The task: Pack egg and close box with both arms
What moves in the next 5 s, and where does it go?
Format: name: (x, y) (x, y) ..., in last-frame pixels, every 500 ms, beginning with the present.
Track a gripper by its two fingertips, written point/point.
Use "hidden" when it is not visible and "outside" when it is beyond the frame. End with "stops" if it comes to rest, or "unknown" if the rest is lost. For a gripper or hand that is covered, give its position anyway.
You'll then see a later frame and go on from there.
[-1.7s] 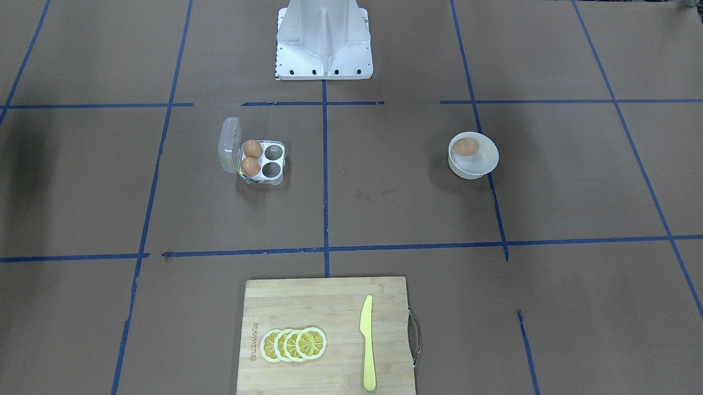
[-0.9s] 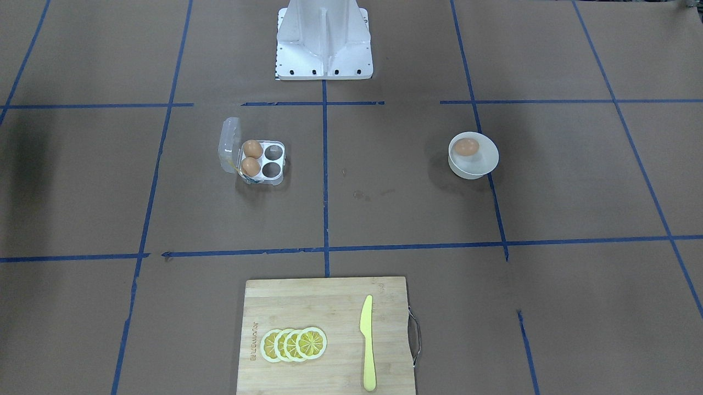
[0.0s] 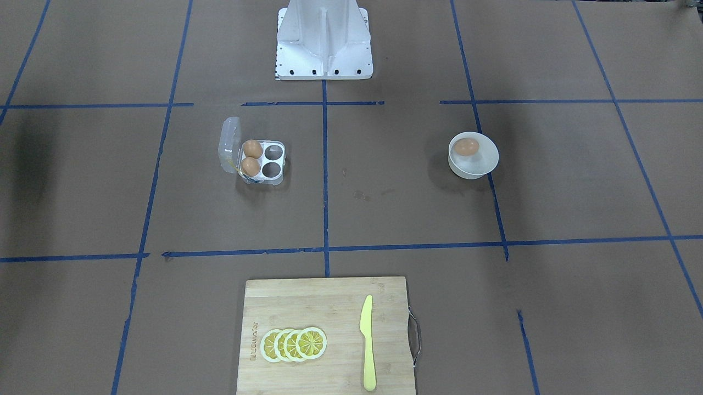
robot's left gripper: outside outside outside/(684, 159) (639, 175)/(598, 157) (563, 172)/(529, 148) (528, 171)/(504, 145) (509, 162)/(492, 137) (492, 160)/(476, 132) (486, 162)/(472, 137) (481, 160)/(468, 137) (478, 160)/(466, 138)

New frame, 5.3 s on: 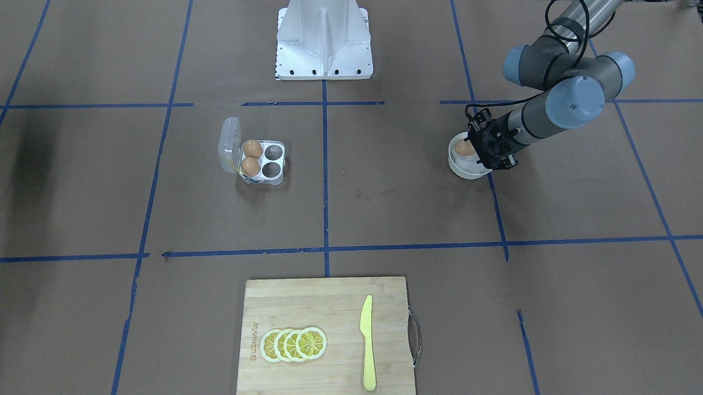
brown egg: (467, 146) (467, 146) (467, 146) (467, 146) (471, 147) (478, 149) (484, 150) (440, 161) (395, 171) (316, 164) (287, 153)
robot's left gripper: (477, 161)/(466, 140) (478, 161)/(467, 141) (475, 160)/(464, 139) (473, 159)/(462, 138) (472, 158)/(461, 139) (470, 155)/(461, 139) (486, 160)/(476, 144) (473, 177)/(460, 162) (403, 179)/(387, 165) (322, 170)/(304, 159) (289, 159)/(271, 149)

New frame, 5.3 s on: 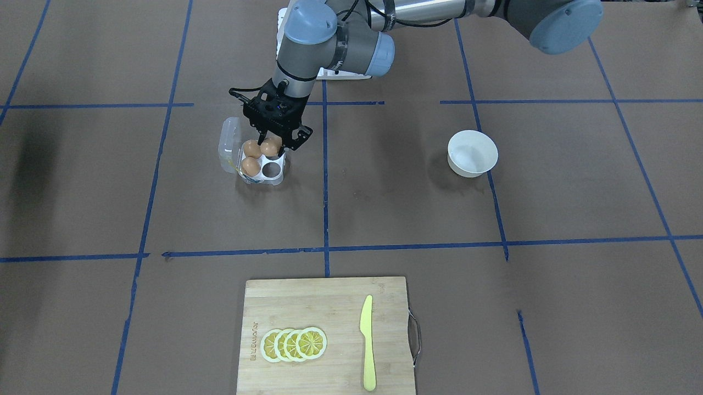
robot's left gripper: (278, 155)/(261, 144) (274, 154)/(257, 144) (274, 155)/(257, 145) (274, 152)/(257, 142) (275, 151)/(257, 141) (282, 154)/(251, 137) (312, 172)/(279, 154) (404, 198)/(370, 179) (489, 217)/(453, 196) (524, 221)/(486, 200) (526, 220)/(487, 197)
robot's right gripper: outside outside outside outside outside outside outside (17, 196)/outside (105, 178)/(79, 181) (165, 172)/(165, 172) (239, 158)/(239, 158)

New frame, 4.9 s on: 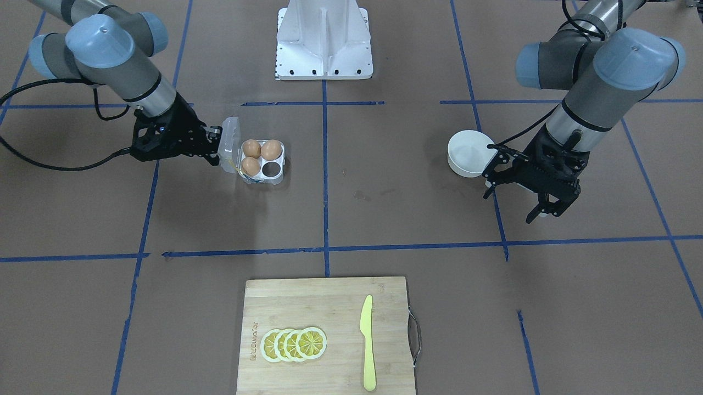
robot's left gripper: (526, 220)/(487, 198) (527, 220)/(488, 198) (549, 221)/(507, 199) (673, 228)/(620, 206) outside outside outside outside outside outside outside
robot's right gripper: (212, 164)/(212, 164) (287, 140)/(287, 140) (257, 150)/(254, 150) (153, 175)/(120, 173) outside outside outside outside outside outside outside

